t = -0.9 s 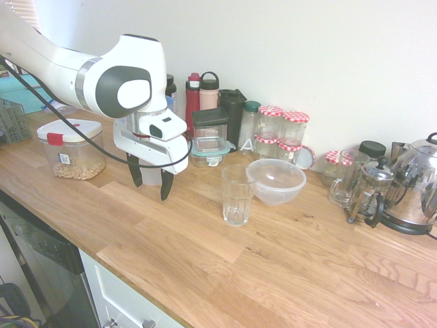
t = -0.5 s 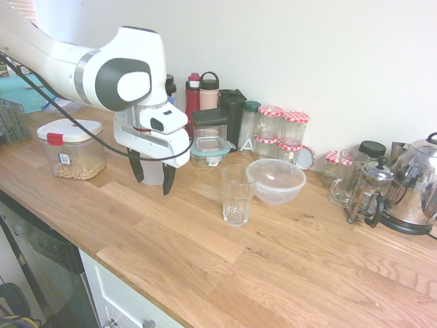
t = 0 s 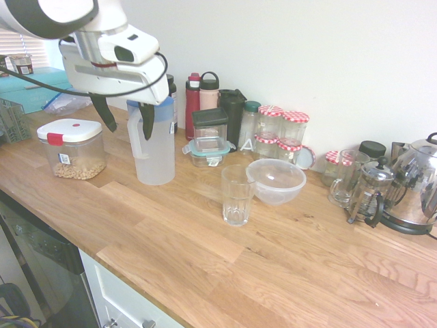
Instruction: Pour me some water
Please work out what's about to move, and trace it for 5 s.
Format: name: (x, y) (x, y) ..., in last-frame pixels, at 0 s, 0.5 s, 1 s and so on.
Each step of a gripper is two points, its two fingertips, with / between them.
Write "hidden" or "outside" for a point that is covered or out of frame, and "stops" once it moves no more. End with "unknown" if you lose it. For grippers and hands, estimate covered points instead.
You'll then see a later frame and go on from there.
translucent pitcher with blue lid: (152, 140) (152, 140) (152, 140) (149, 140) (147, 140) (144, 140) (148, 151) (156, 163) (209, 175) (263, 187) (309, 196)
gripper: (148, 136)/(117, 128) (143, 127)/(111, 123) (152, 136)/(123, 133) (148, 129)/(130, 127) (141, 129)/(134, 128) (139, 117)/(135, 117) (136, 101)/(131, 102) (170, 127)/(163, 128) (242, 150)/(235, 153) (318, 158)/(314, 160) (322, 141)/(319, 144)

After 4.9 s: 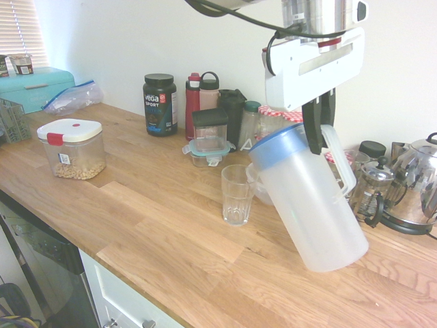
translucent pitcher with blue lid: (309, 197) (307, 190) (312, 185) (309, 186) (301, 182) (311, 181) (286, 167) (192, 126) (135, 100) (129, 108) (131, 123)
gripper: (322, 143)/(318, 146) (308, 137)/(305, 140) (309, 133)/(306, 136) (306, 137)/(304, 140) (312, 135)/(308, 138) (344, 131)/(338, 133) (324, 133)/(314, 133) (186, 81)/(179, 81) (110, 65)/(106, 65) (107, 86)/(104, 86) (113, 103)/(110, 103)

